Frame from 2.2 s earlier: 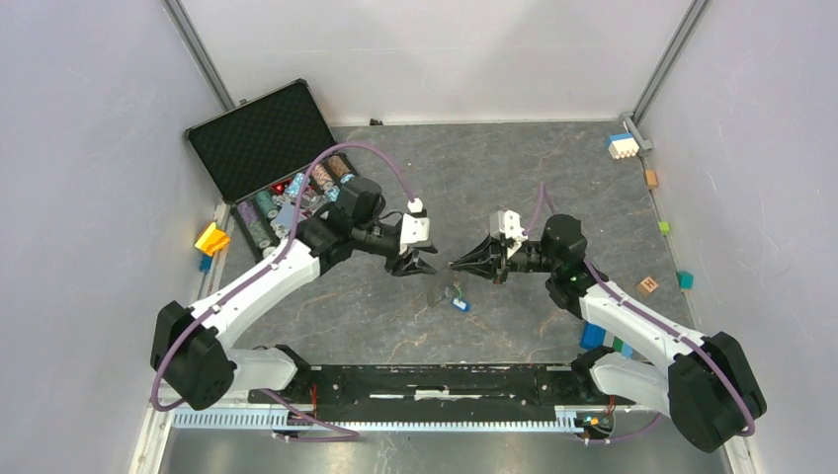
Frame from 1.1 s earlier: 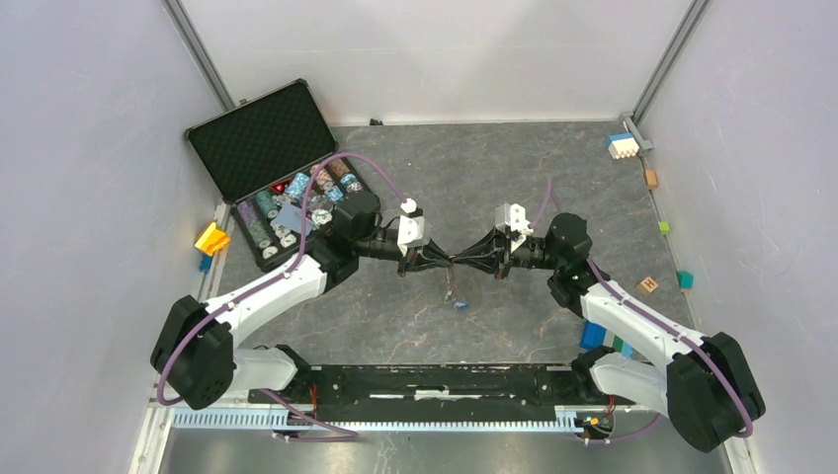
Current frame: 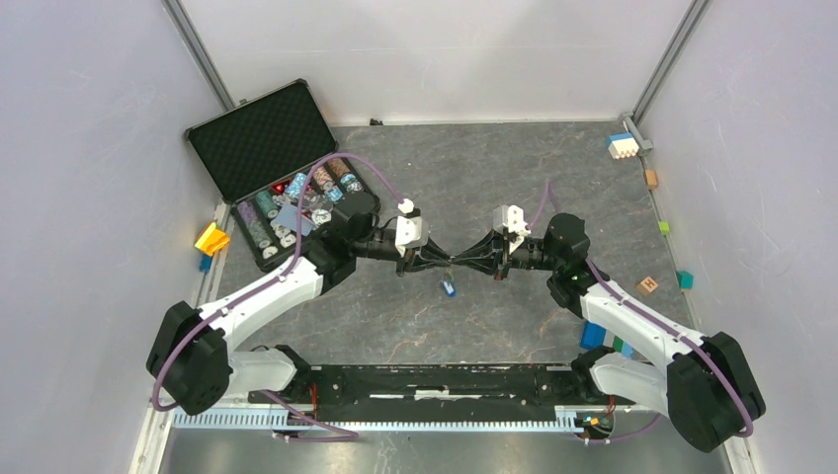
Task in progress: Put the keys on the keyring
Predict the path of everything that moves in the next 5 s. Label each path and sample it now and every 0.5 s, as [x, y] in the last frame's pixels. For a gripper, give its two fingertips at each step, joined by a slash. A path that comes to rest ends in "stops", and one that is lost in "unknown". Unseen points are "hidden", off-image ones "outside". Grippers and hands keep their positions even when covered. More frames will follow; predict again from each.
key with blue tag: [448, 287] [463, 301] [460, 293] [447, 297] [449, 298] [454, 300] [454, 300] [455, 293] [453, 293] [448, 295] [445, 283]
robot's left gripper: [451, 259]/[451, 263] [450, 261]/[450, 261] [449, 256]/[449, 256] [442, 267]/[442, 267] [444, 268]/[444, 268] [446, 269]/[446, 269] [446, 263]/[445, 272] [436, 251]/[435, 269] [450, 256]/[449, 263] stops

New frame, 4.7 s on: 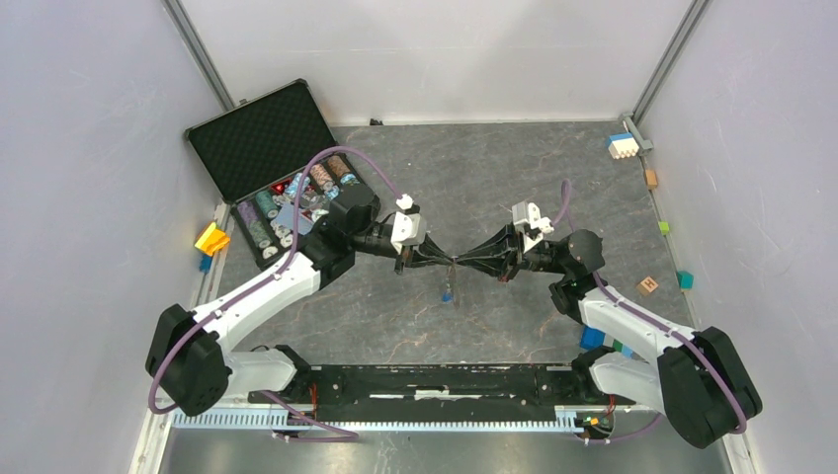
key with blue tag: [446, 296] [444, 274] [448, 295] [450, 296] [452, 296] [451, 292] [448, 287] [444, 282] [445, 283] [449, 289] [454, 295]
key with green tag: [449, 287] [443, 270] [445, 299] [447, 296] [450, 293] [448, 291] [446, 289] [443, 287] [445, 282] [448, 281] [453, 285]
robot's left gripper: [453, 262]/[453, 262] [447, 251]/[447, 251] [440, 270]/[440, 270] [444, 271]/[444, 271] [444, 272]/[444, 272] [439, 266]/[438, 275] [443, 266]/[443, 276] [450, 262]/[449, 270] [453, 257]/[452, 262] stops

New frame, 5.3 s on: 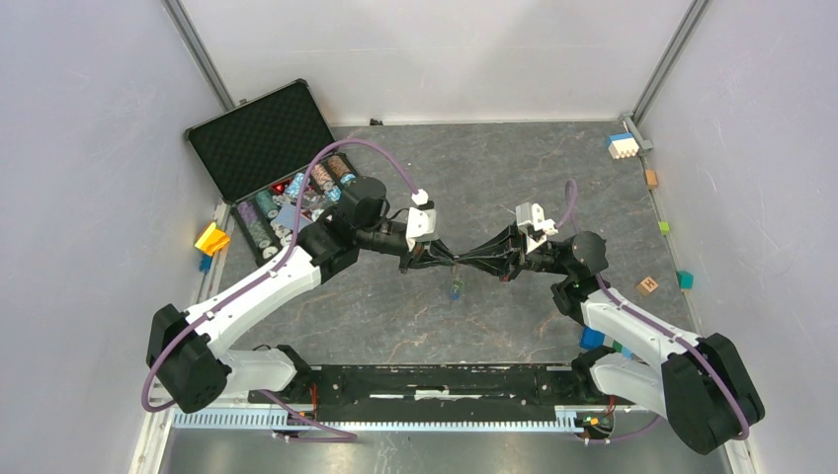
metal keyring: [457, 263] [456, 264] [456, 264] [456, 264] [451, 259] [439, 270] stops
robot's left gripper: [456, 260]/[456, 262] [456, 262]/[456, 264] [455, 262]/[455, 265] [455, 264]/[455, 264] [448, 255]/[448, 255] [439, 264]/[439, 264] [438, 272]/[438, 272] stops
robot's right gripper: [457, 255]/[457, 255] [457, 256]/[457, 256] [458, 255]/[458, 255] [458, 256]/[458, 256] [457, 265]/[459, 251] [482, 237]/[490, 222] [538, 245]/[546, 234] [543, 261]/[551, 249] [545, 257]/[548, 252] [547, 251]/[547, 251] [545, 254]/[554, 241]

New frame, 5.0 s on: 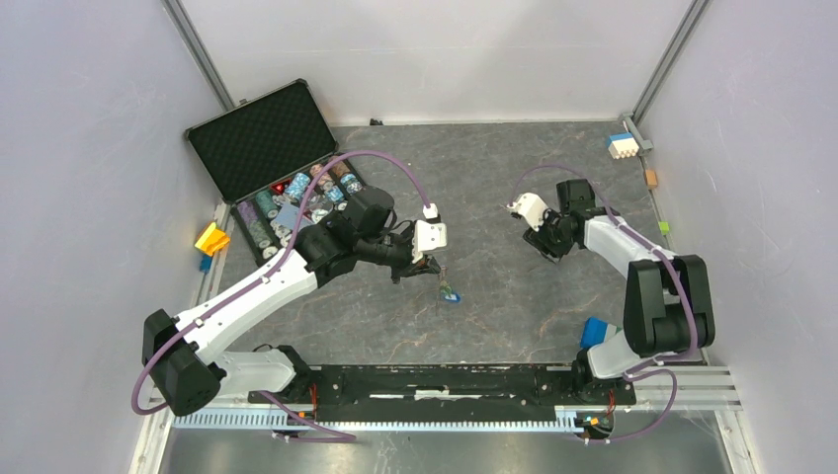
robot's right gripper: [545, 255]/[554, 241] [548, 252]/[551, 248] [543, 252]/[544, 251] [553, 261]/[561, 248] [554, 255]/[556, 253] [555, 260]/[561, 251] [557, 259]/[562, 251] [562, 256]/[566, 250] stops

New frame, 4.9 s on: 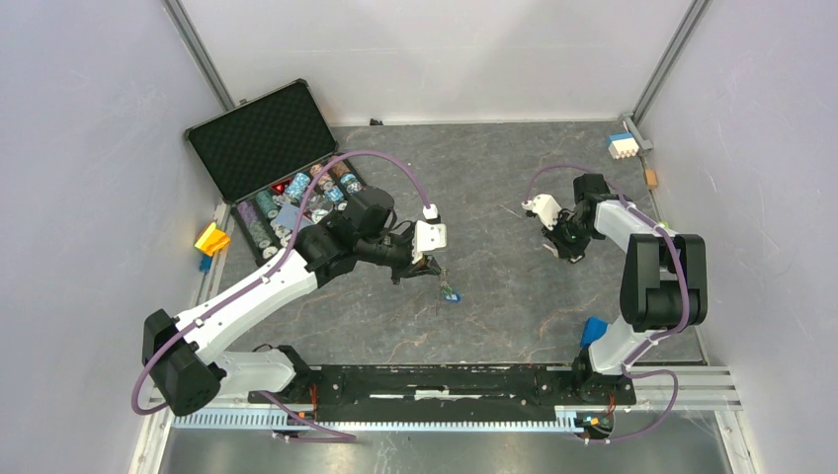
metal keyring: [441, 275] [442, 275] [450, 270] [457, 266] [462, 263] [464, 261] [465, 261] [464, 264] [464, 272] [462, 278] [460, 281]
key with blue tag: [452, 297] [452, 297] [455, 295] [462, 288] [465, 282] [464, 278] [463, 276] [465, 277] [468, 279] [464, 288] [459, 296]
key with green tag: [446, 292] [448, 292] [454, 289] [456, 282] [461, 276] [461, 273] [461, 272] [462, 274] [464, 279] [461, 286] [456, 293]
key with black tag: [562, 254] [554, 254] [519, 253] [485, 262] [474, 265] [470, 265] [469, 264] [469, 266] [469, 273] [465, 284] [461, 293]
robot's left gripper: [441, 272]/[441, 272] [441, 273]/[441, 273] [451, 264]/[451, 264] [458, 259]/[458, 259] [461, 256]/[461, 256] [461, 255]/[461, 255] [461, 254]/[461, 254] [462, 255]/[462, 255] [459, 267]/[459, 267] [460, 279]/[460, 279] [458, 280]/[458, 280]
robot's right gripper: [563, 255]/[563, 254] [552, 255]/[552, 255] [507, 242]/[507, 242] [478, 255]/[478, 255] [469, 257]/[469, 257] [468, 252]/[468, 252] [468, 251]/[468, 251] [469, 250]/[469, 250] [470, 259]/[470, 259] [470, 275]/[470, 262] [475, 280]/[473, 260]

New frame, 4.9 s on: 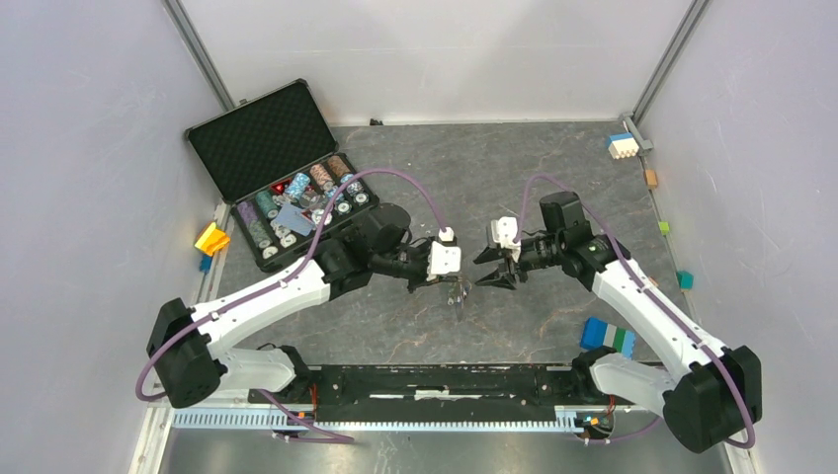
robot's right gripper: [476, 281]/[474, 262] [474, 278]/[471, 259] [468, 277]/[467, 264] [467, 276]/[467, 276] [470, 275]/[469, 268] [472, 277]/[470, 267] [467, 281]/[465, 269] [467, 282]/[465, 275] stops

